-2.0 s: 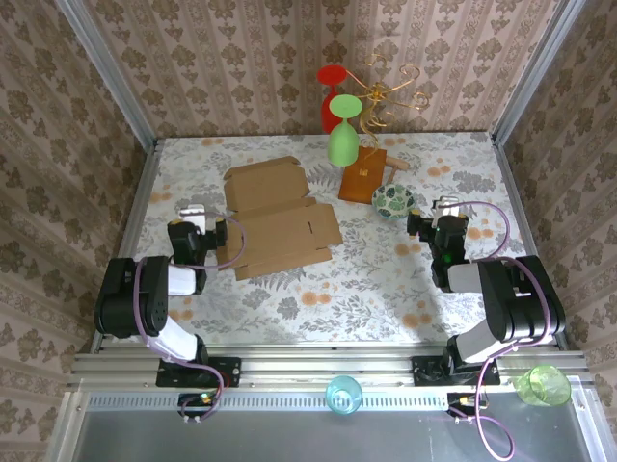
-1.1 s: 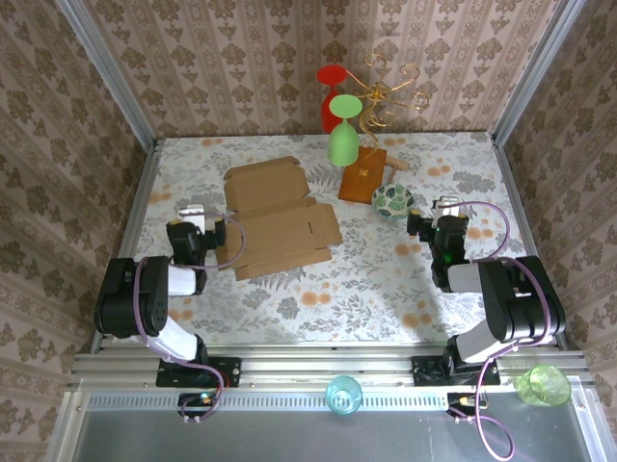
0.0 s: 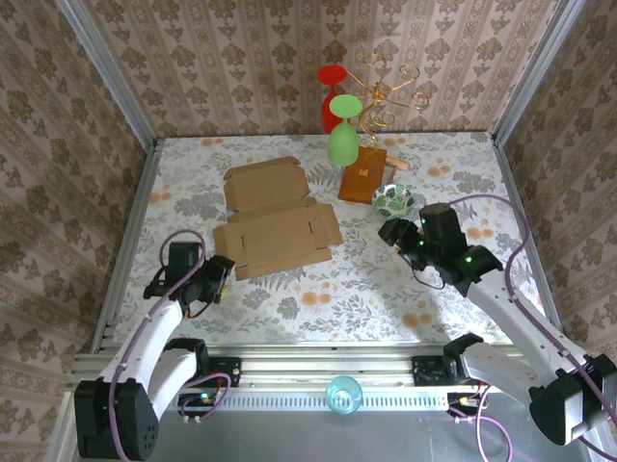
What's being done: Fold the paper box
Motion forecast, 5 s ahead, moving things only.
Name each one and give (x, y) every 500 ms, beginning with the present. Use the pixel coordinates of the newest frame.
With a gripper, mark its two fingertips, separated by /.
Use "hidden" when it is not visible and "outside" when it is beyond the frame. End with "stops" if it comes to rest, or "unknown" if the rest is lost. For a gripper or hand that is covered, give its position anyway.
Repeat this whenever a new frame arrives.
brown cardboard box: (276, 220) (276, 220) (277, 217) (279, 213) (279, 213) (278, 215) (278, 212) (282, 197) (293, 209) (307, 228) (308, 232)
robot's left gripper: (225, 285)/(232, 267) (227, 273)/(230, 255) (231, 265)/(231, 254) (234, 256)/(234, 255) (236, 254)/(236, 254) (237, 256)/(237, 255) (237, 258)/(237, 257) (205, 241)/(207, 225) (196, 232)/(202, 218) (188, 215)/(195, 201) (231, 194)/(239, 183)
robot's right gripper: (383, 230)/(398, 245) (370, 231)/(381, 247) (369, 231)/(379, 247) (361, 237)/(370, 253) (322, 247)/(331, 266) (298, 245)/(303, 258) (297, 249)/(297, 250) (294, 219)/(294, 219) (289, 185)/(289, 185) (305, 170)/(305, 170) (311, 189)/(311, 189)

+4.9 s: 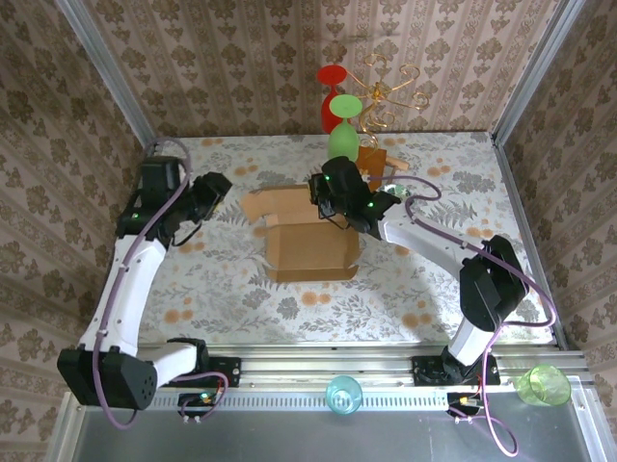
brown cardboard box: (308, 231) (308, 236) (308, 237) (308, 239) (311, 240) (315, 241) (315, 245) (318, 248) stops
robot's left gripper: (220, 198)/(229, 185) (253, 196)/(262, 185) (264, 200)/(273, 190) (270, 198)/(272, 195) (219, 216)/(220, 212) (242, 237)/(243, 234) (230, 219)/(233, 216) (237, 229)/(242, 228) (257, 235)/(263, 237) (265, 235)/(274, 239) (267, 236)/(277, 240)
robot's right gripper: (311, 185)/(311, 186) (312, 192)/(312, 192) (311, 192)/(311, 192) (312, 195)/(312, 195) (322, 191)/(322, 192) (324, 192)/(324, 192) (319, 202)/(319, 202) (316, 202)/(316, 203) (314, 201)/(314, 201) stops

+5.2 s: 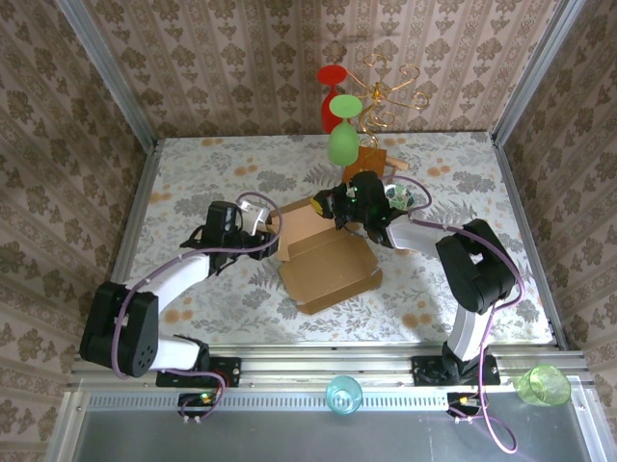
brown cardboard box: (322, 251) (322, 251) (321, 251) (321, 250) (321, 250) (320, 250) (317, 250) (312, 251) (308, 252) (303, 252) (303, 253)
robot's left gripper: (269, 237)/(279, 240) (272, 236)/(282, 239) (273, 234)/(283, 236) (274, 233)/(279, 233) (274, 233)/(280, 233) (275, 231)/(276, 231) (272, 231)/(273, 231) (260, 228)/(261, 228) stops
robot's right gripper: (311, 200)/(311, 200) (313, 203)/(313, 203) (313, 204)/(313, 204) (313, 203)/(313, 203) (313, 203)/(313, 203) (314, 202)/(314, 202) (316, 203)/(317, 211) (355, 181)/(357, 195) (341, 189)/(345, 201) (347, 224)/(353, 237) (337, 231)/(346, 243)

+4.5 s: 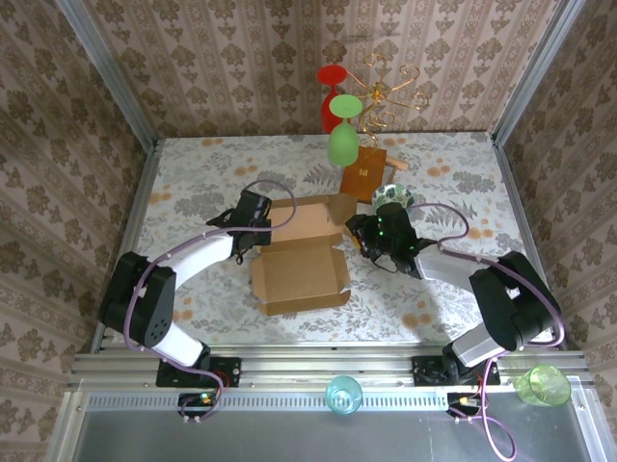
robot's left gripper: (257, 230)/(258, 230) (257, 230)/(258, 230) (258, 231)/(259, 231) (259, 231)/(260, 231) (260, 232)/(261, 232) (260, 231)/(261, 231) (259, 231)/(260, 231) (256, 222)/(257, 222) (267, 211)/(267, 211) (271, 213)/(272, 213) (271, 213)/(272, 213)
robot's right gripper: (347, 225)/(353, 237) (336, 231)/(345, 243) (337, 230)/(346, 242) (339, 235)/(350, 247) (335, 229)/(343, 239) (329, 227)/(336, 235) (321, 232)/(326, 237) (328, 202)/(335, 206) (365, 199)/(369, 199) (354, 211)/(358, 209) (344, 212)/(349, 209)

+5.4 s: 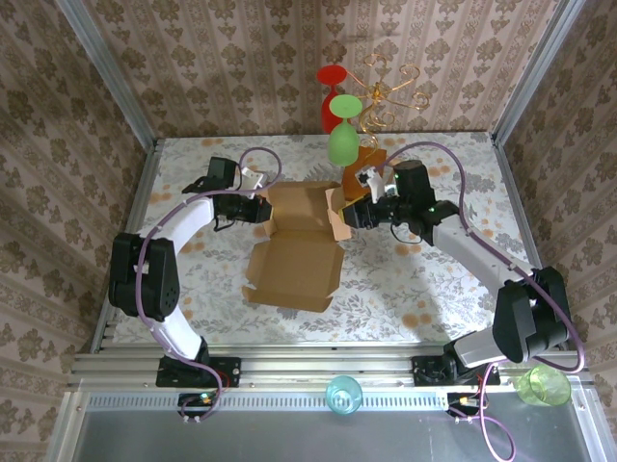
brown cardboard box: (300, 245) (302, 241) (306, 239) (310, 238) (314, 238) (315, 235) (318, 233) (320, 236) (317, 238) (314, 240) (312, 244)
robot's right gripper: (339, 213)/(345, 209) (334, 208)/(342, 203) (332, 205)/(344, 199) (341, 197)/(345, 196) (346, 193)/(349, 193) (346, 192)/(353, 190) (351, 188)/(352, 188) (354, 190)/(355, 190) (354, 196)/(355, 196) (353, 200)/(353, 200) (351, 204)/(352, 204)

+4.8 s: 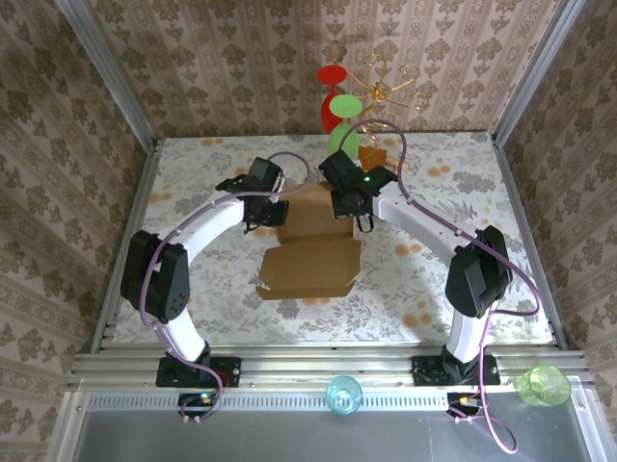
brown cardboard box: (312, 242) (312, 248) (311, 251) (308, 251) (307, 250) (310, 253) (312, 251) (310, 240) (307, 225) (306, 222) (301, 221)
robot's left gripper: (277, 218)/(277, 218) (274, 224)/(276, 224) (267, 231)/(276, 232) (273, 228)/(273, 228) (273, 226)/(273, 226) (269, 224)/(273, 224) (254, 212)/(269, 209) (236, 227)/(250, 219) (233, 265)/(244, 249) (251, 267)/(259, 249) (258, 257)/(258, 257)
robot's right gripper: (353, 203)/(353, 203) (351, 210)/(351, 210) (350, 216)/(351, 215) (348, 215)/(348, 214) (349, 213)/(350, 213) (348, 212)/(348, 212) (354, 211)/(354, 211) (361, 210)/(361, 210) (358, 205)/(359, 205) (356, 207)/(357, 207) (354, 209)/(354, 209)

